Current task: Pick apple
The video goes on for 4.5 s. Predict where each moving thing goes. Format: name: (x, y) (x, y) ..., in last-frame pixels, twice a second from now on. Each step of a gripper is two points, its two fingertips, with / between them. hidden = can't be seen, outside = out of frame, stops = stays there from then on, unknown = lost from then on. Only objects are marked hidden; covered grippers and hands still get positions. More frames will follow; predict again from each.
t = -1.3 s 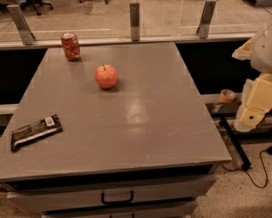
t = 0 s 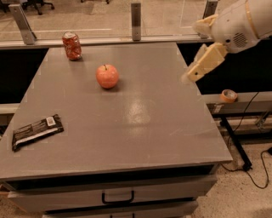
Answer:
red apple: (106, 77) (106, 77) (106, 77) (106, 77) (106, 77) (106, 77) (105, 78) (103, 78) (111, 68) (119, 59)
robot gripper: (184, 80)/(194, 26) (162, 79)/(171, 30) (152, 82)/(161, 36) (135, 87)/(144, 43) (118, 92)/(128, 51) (108, 92)/(116, 56) (102, 90)/(107, 63) (100, 88)/(102, 67) (108, 79)/(110, 57) (115, 71)/(118, 47)

